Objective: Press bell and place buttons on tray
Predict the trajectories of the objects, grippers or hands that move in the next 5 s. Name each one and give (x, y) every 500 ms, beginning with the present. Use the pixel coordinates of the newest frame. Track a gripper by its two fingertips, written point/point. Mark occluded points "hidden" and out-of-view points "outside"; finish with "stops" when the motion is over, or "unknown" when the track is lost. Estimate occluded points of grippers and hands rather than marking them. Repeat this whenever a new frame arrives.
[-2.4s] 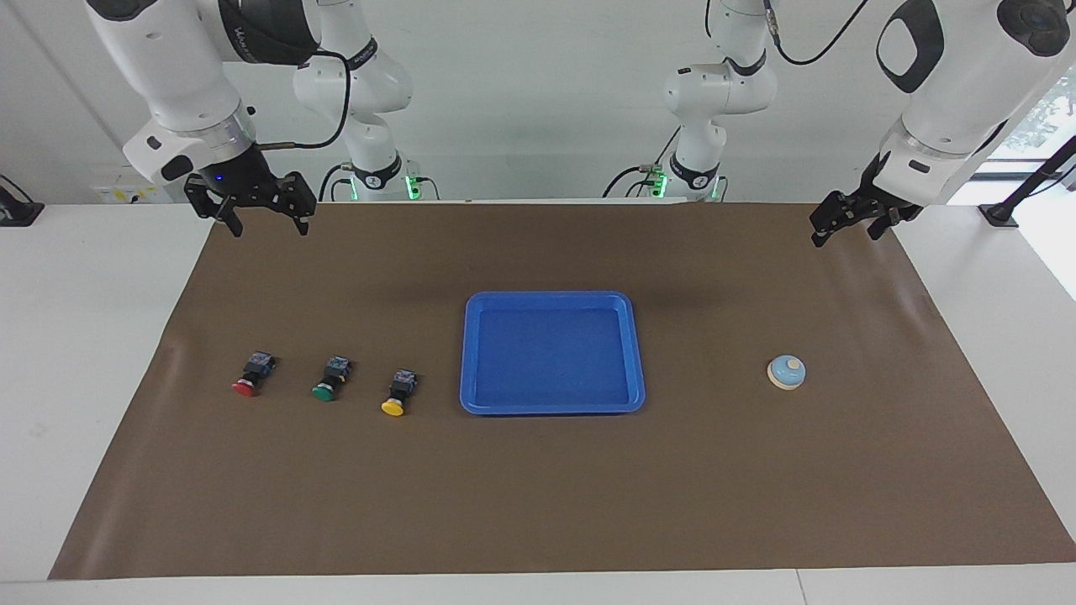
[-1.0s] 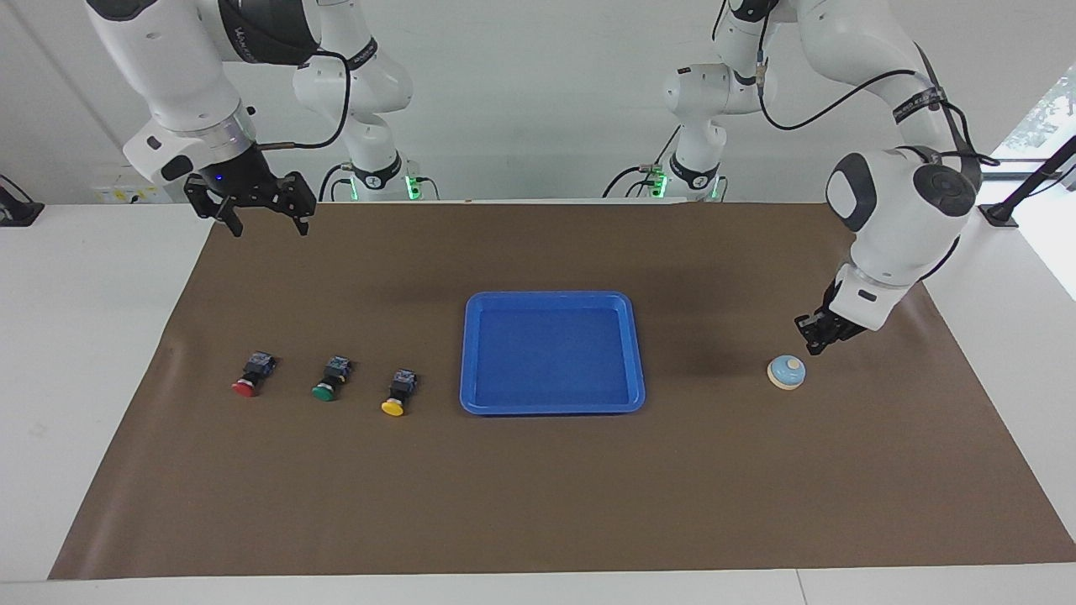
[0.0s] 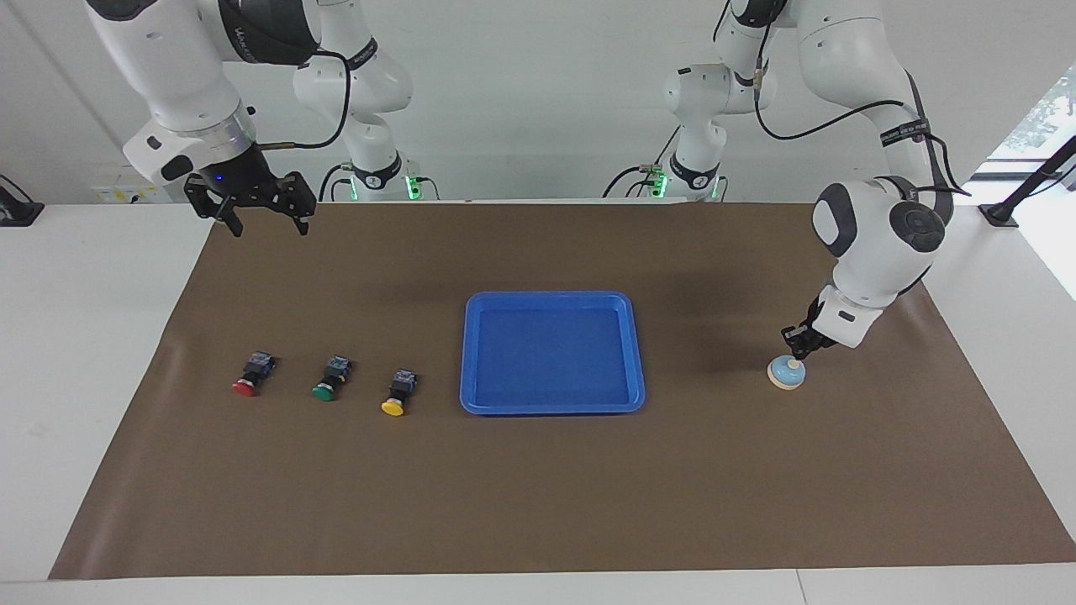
left gripper: (237, 234)/(304, 232) (237, 234)/(304, 232) (237, 234)/(304, 232) (239, 234)/(304, 232) (244, 233)/(309, 233) (282, 250)/(345, 250) (328, 295)/(386, 297) (355, 350)/(407, 354) (365, 379)/(416, 384) (380, 388)/(421, 392) (389, 391)/(416, 393)
right gripper: (794, 356)/(799, 358) (791, 361)/(798, 362) (805, 348)/(813, 349) (832, 271)/(876, 264) (825, 255)/(879, 246) (820, 245)/(877, 237) stops

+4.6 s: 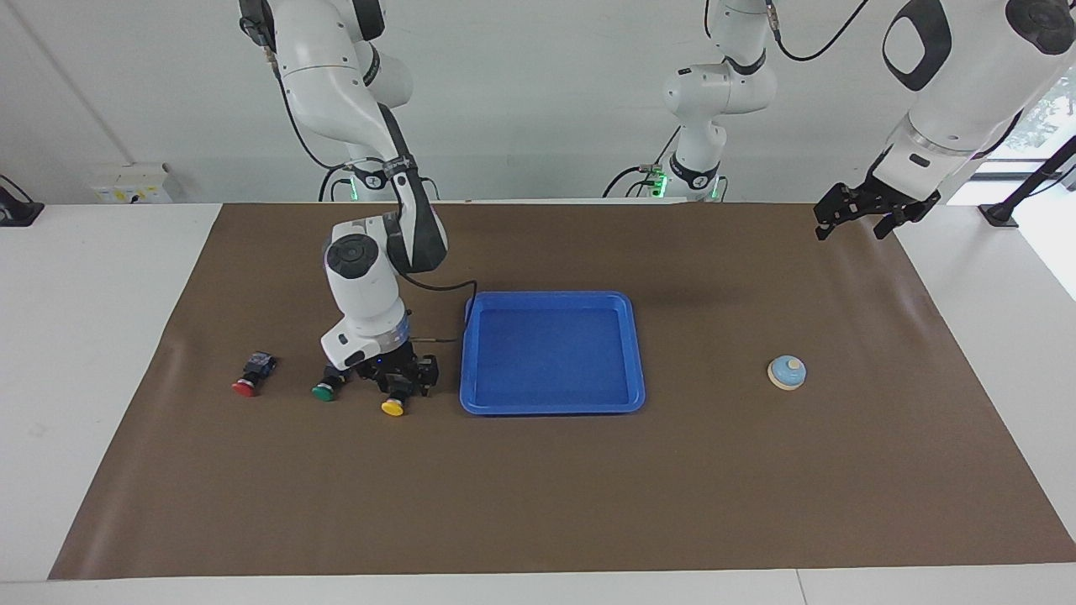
yellow push button: (398, 392) (400, 392) (449, 365) (496, 345) (503, 350) stops
left gripper: (385, 390)/(422, 393) (390, 391)/(414, 393) (440, 365)/(461, 366) (486, 346)/(508, 348) (492, 349)/(515, 351) (489, 347)/(520, 349) (445, 333)/(489, 341) (392, 336)/(442, 347) (328, 358)/(376, 370) (305, 371)/(349, 383) (319, 375)/(348, 384)

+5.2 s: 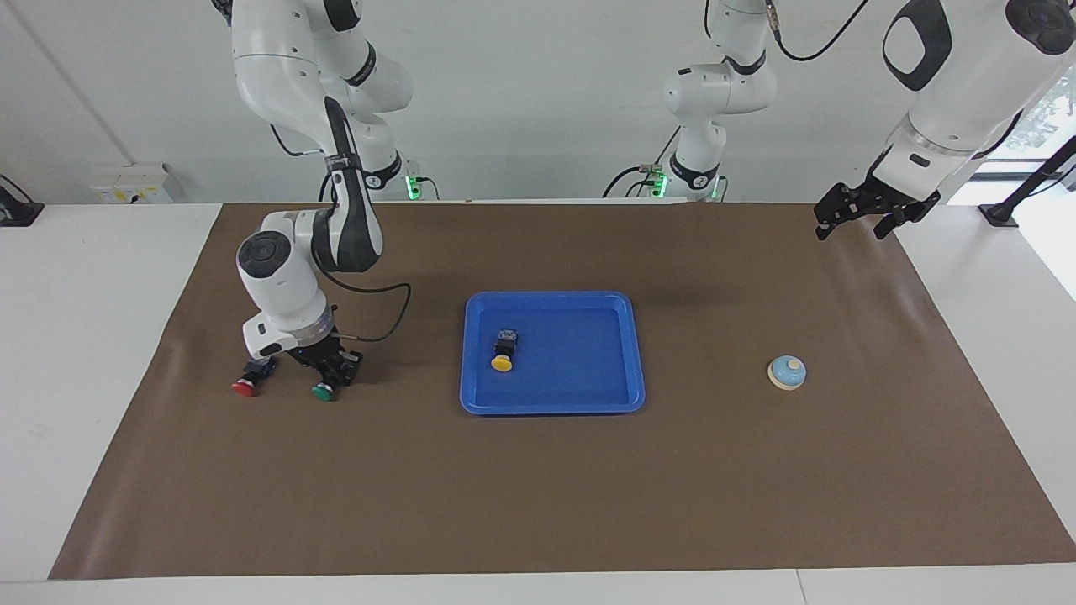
green push button: (330, 378) (339, 373) (427, 339) (526, 317) (553, 334) (545, 350) stops
left gripper: (325, 376)/(343, 383) (331, 370)/(351, 377) (417, 337)/(439, 343) (516, 317)/(537, 322) (544, 334)/(564, 338) (535, 349)/(558, 353) (530, 345)/(564, 351) (490, 336)/(539, 346) (380, 340)/(432, 354) (252, 353)/(300, 367) (227, 357)/(271, 372)

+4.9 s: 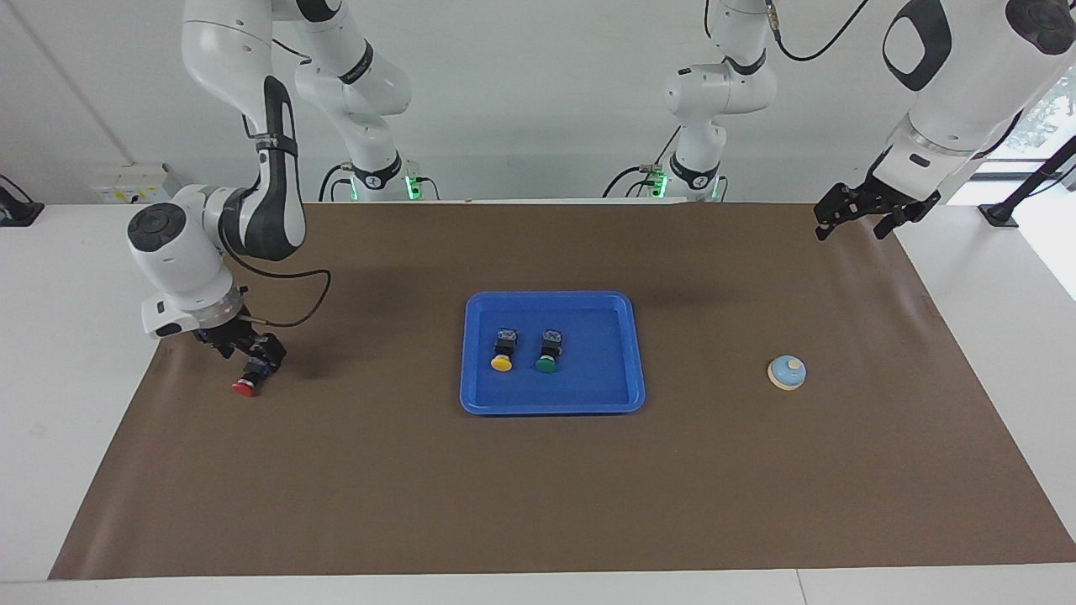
red push button: (254, 373) (254, 373) (254, 373) (260, 375) (324, 360) (461, 325) (552, 316) (584, 330) (595, 337) stops
left gripper: (227, 356)/(272, 371) (227, 358)/(268, 375) (234, 363)/(272, 378) (250, 367)/(272, 377) (316, 355)/(336, 362) (452, 321)/(473, 327) (542, 314)/(564, 318) (574, 327)/(595, 330) (585, 334)/(607, 337) (562, 334)/(596, 339) (496, 335)/(549, 344)

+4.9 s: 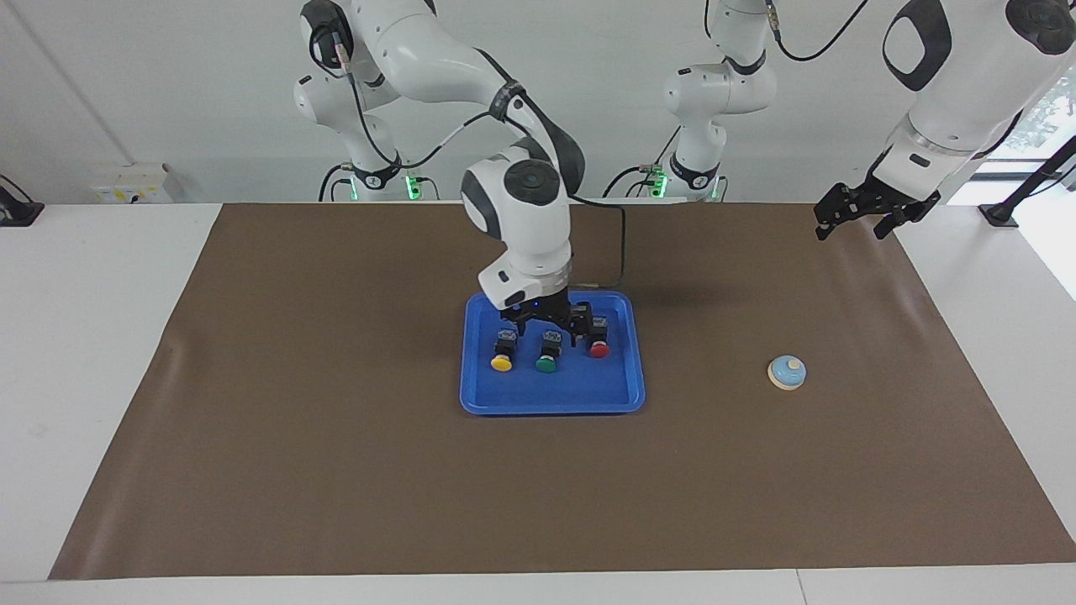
left gripper: (521, 334)/(573, 344) (404, 335)/(463, 341) (336, 325)/(399, 324) (262, 283)/(328, 280) (209, 228)/(277, 226) stops
right gripper: (820, 239)/(879, 237) (820, 239)/(879, 237) (820, 239)/(879, 237) (820, 239)/(879, 237) (820, 239)/(879, 237) (824, 249)/(878, 247) (824, 346)/(831, 347) (800, 363)/(806, 366) (790, 366)/(797, 370) (799, 351)/(811, 353) (826, 290)/(861, 288)

